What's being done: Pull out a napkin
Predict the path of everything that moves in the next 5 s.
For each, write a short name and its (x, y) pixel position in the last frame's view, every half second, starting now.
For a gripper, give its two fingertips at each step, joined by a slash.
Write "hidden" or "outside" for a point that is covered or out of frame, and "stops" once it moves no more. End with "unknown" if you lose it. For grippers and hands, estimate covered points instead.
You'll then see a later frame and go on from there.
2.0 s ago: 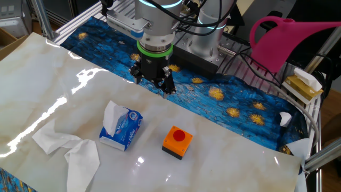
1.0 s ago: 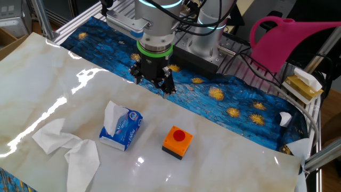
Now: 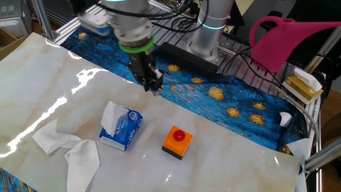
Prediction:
gripper: (157, 94)/(148, 90) (154, 93)/(153, 92) (153, 93)/(153, 93) (154, 92)/(154, 92) (154, 92)/(154, 92) (152, 93)/(152, 93) (145, 92)/(145, 92) (138, 93)/(138, 93) (129, 97)/(129, 97) (121, 97)/(121, 97) (117, 95)/(117, 95)

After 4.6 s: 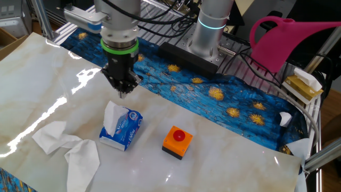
gripper: (123, 97)/(123, 97) (118, 95)/(118, 95) (113, 96)/(113, 96) (107, 96)/(107, 96) (106, 96)/(106, 96) (105, 96)/(105, 96) (106, 96)/(106, 96) (105, 96)/(105, 96) (106, 95)/(106, 95) (106, 95)/(106, 95) (108, 99)/(106, 97)

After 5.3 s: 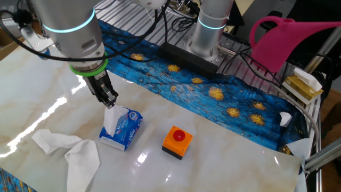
gripper: (110, 107)/(107, 103) (112, 109)/(109, 104) (113, 110)/(111, 106) (111, 113)/(110, 109) (112, 114)/(107, 106) (116, 117)/(99, 103) (113, 123)/(92, 110) (113, 124)/(94, 113) (111, 127)/(98, 117) (105, 124)/(104, 122) (105, 123)/(105, 123)

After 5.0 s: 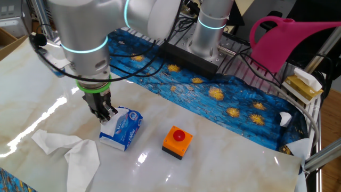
white napkin: (112, 120) (111, 119) (111, 120) (111, 121) (110, 121) (111, 122) (111, 122) (112, 119) (112, 117) (114, 114) (124, 108)
gripper: (105, 123)/(105, 123) (104, 121)/(99, 117) (106, 127)/(89, 115) (108, 130)/(88, 115) (110, 131)/(95, 119) (116, 131)/(102, 118) (117, 132)/(106, 121) (114, 125)/(111, 122) (110, 119)/(110, 119) (102, 100)/(102, 100) (114, 89)/(114, 89)

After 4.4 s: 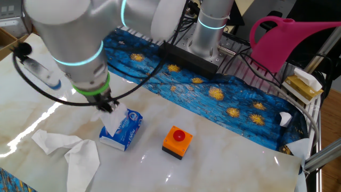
white napkin: (112, 116) (122, 109) (132, 103) (141, 97) (146, 96) (148, 96) stops
gripper: (103, 107)/(103, 107) (111, 90)/(111, 90) (126, 85)/(126, 85) (140, 80)/(140, 80) (143, 80)/(143, 80) (143, 80)/(143, 80) (144, 80)/(144, 80) (144, 80)/(144, 80) stops

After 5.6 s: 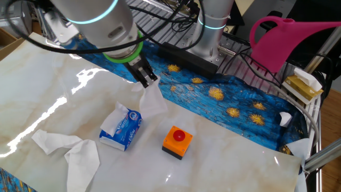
white napkin: (151, 98) (158, 102) (161, 105) (164, 109) (167, 112) (168, 113) (168, 113) (168, 112) (172, 109) (174, 106) (176, 102)
gripper: (151, 81)/(151, 81) (159, 86)/(159, 86) (161, 88)/(161, 88) (164, 91)/(160, 85) (167, 96)/(156, 79) (168, 99)/(154, 74) (168, 99)/(154, 74) (169, 98)/(156, 74) (171, 94)/(161, 71) (173, 93)/(162, 71) (174, 89)/(163, 74)

